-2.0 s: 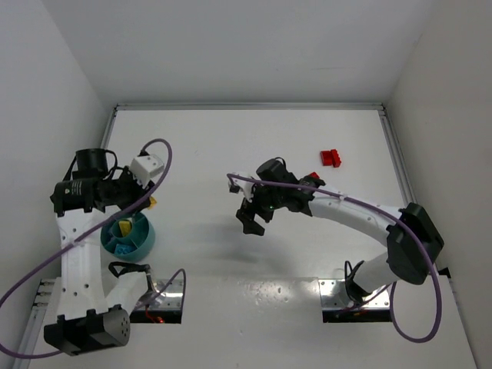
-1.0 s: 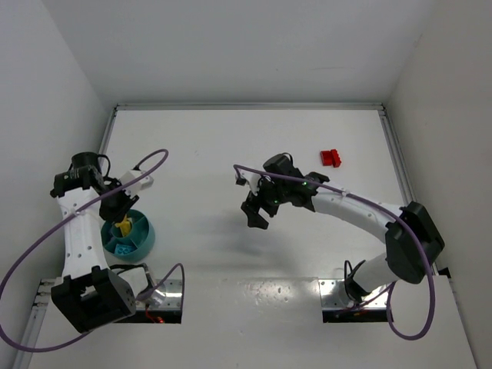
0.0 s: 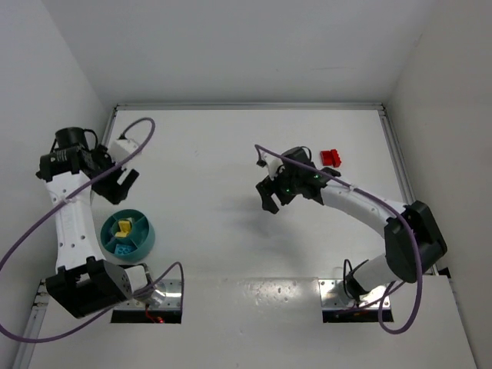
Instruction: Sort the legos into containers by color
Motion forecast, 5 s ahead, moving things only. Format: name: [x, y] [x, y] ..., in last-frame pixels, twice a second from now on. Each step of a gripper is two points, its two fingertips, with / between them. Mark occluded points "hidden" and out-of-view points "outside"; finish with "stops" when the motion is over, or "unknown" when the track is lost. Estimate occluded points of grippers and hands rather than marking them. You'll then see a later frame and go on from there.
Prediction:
large rectangular red lego: [326, 158] [326, 158] [326, 157] [325, 155] [314, 158] [242, 171] [223, 178] [218, 184] [208, 184] [168, 188] [141, 205]
narrow rounded red lego: [336, 158] [336, 158] [336, 158] [337, 159] hidden [318, 160] hidden hidden hidden hidden hidden
robot's left gripper: [107, 181]/[126, 197] [118, 148]/[146, 158] [132, 148]/[159, 158] [131, 149]/[158, 159] [149, 150]/[172, 162] [193, 162]/[204, 173] [206, 165]/[215, 178] [215, 175]/[216, 178] [207, 177]/[209, 180] [162, 175]/[166, 177] [135, 197]/[140, 199]
robot's right gripper: [263, 207]/[278, 192] [306, 160]/[325, 153] [331, 168]/[348, 161] [334, 162]/[341, 159] [317, 166]/[320, 162] [237, 177]/[237, 174] [222, 185]/[221, 182] [218, 188]/[218, 185] [223, 191]/[221, 177] [239, 205]/[242, 191] [240, 206]/[243, 193]

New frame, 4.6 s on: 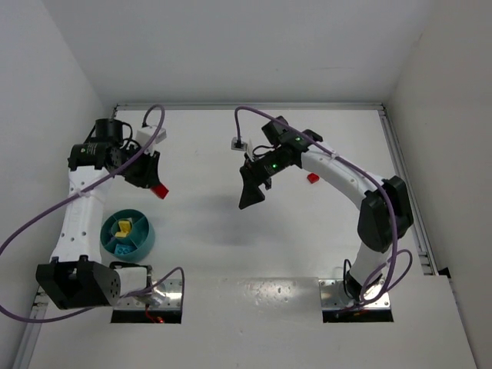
large rectangular red lego: [158, 189] [137, 209] [137, 223] [140, 232] stops
narrow rounded red lego: hidden hidden hidden hidden hidden hidden [318, 160] [318, 160] [318, 160] [316, 161] [298, 166]
robot's left gripper: [155, 181]/[160, 183] [134, 201]/[139, 203] [134, 218]/[139, 220] [128, 221]/[144, 229] [120, 208]/[146, 219] [127, 199]/[141, 201] [123, 188]/[147, 191] [122, 185]/[147, 188] [122, 185]/[148, 187] [122, 183]/[147, 187] [139, 177]/[161, 185]
robot's right gripper: [240, 206]/[243, 192] [240, 207]/[243, 193] [240, 207]/[243, 194] [240, 207]/[244, 194] [250, 206]/[256, 198] [270, 191]/[280, 187] [304, 171]/[323, 167] [307, 158]/[328, 159] [309, 163]/[326, 166] [315, 165]/[322, 166] [298, 168]/[303, 166]

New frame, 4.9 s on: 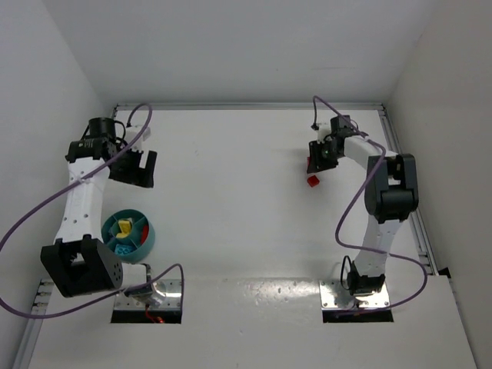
narrow rounded red lego: [312, 162] [255, 178] [226, 187] [219, 192] [216, 191] [215, 190] [215, 190] [192, 191] [169, 200] [156, 215] [144, 229]
robot's left gripper: [128, 179]/[153, 185] [166, 166]/[179, 183] [198, 168]/[202, 186] [207, 170]/[209, 188] [214, 177]/[215, 195] [214, 187]/[214, 194] [214, 187]/[214, 194] [192, 188]/[195, 196] [155, 203]/[159, 213] [144, 215]/[146, 225] [139, 222]/[141, 232]
robot's right gripper: [308, 172]/[315, 170] [258, 181]/[258, 177] [231, 195]/[228, 189] [224, 203]/[221, 197] [223, 201]/[219, 194] [222, 200]/[219, 192] [221, 199]/[218, 192] [227, 203]/[225, 185] [242, 208]/[244, 193] [246, 210]/[248, 196] [247, 211]/[249, 198]

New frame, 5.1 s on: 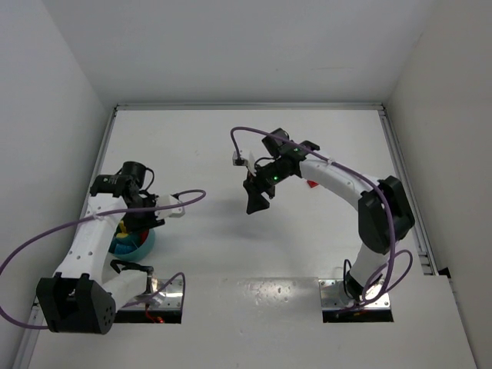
small square red lego: [313, 181] [313, 181] [313, 181] [313, 181] [313, 182] [315, 183] [318, 187] [320, 187] [303, 183] [239, 173] [226, 168]
robot's left gripper: [139, 223]/[141, 233] [139, 222]/[141, 237] [142, 161]/[150, 182] [164, 130]/[188, 137] [155, 126]/[183, 131] [140, 134]/[169, 137] [137, 142]/[165, 144] [140, 143]/[168, 147] [159, 157]/[182, 166] [203, 166]/[219, 181] [211, 164]/[226, 181]
robot's right gripper: [247, 211]/[249, 198] [247, 211]/[249, 198] [245, 207]/[248, 195] [286, 177]/[299, 171] [307, 177]/[322, 171] [311, 180]/[323, 176] [309, 187]/[321, 182] [312, 191]/[323, 186] [300, 185]/[305, 182] [236, 176]/[237, 177] [220, 168]/[220, 170]

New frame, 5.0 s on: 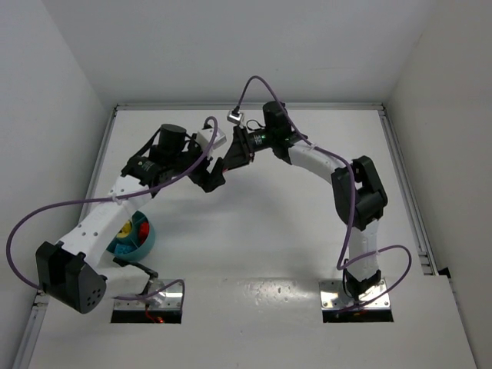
robot's left gripper: [211, 164]/[226, 181] [215, 161]/[226, 174] [214, 162]/[220, 171] [169, 159]/[175, 169] [159, 202]/[162, 213] [141, 210]/[144, 222] [133, 220]/[135, 232] [134, 228]/[136, 239] [136, 230]/[138, 241] [136, 231]/[137, 243] [131, 231]/[133, 242]
robot's right gripper: [220, 168]/[220, 170] [217, 170]/[217, 173] [215, 165]/[217, 170] [235, 161]/[235, 168] [239, 165]/[239, 172] stops

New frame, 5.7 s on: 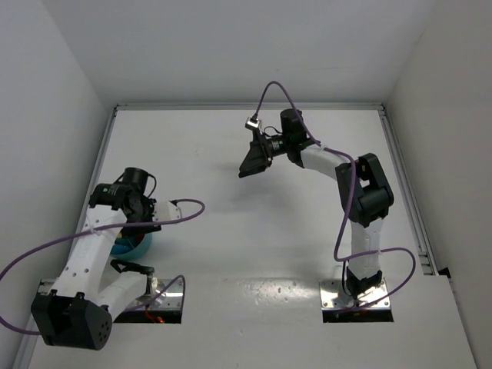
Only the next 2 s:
robot's left gripper: [131, 222]/[133, 234] [131, 226]/[132, 237] [132, 227]/[133, 242] [132, 226]/[133, 244] [131, 198]/[135, 217]

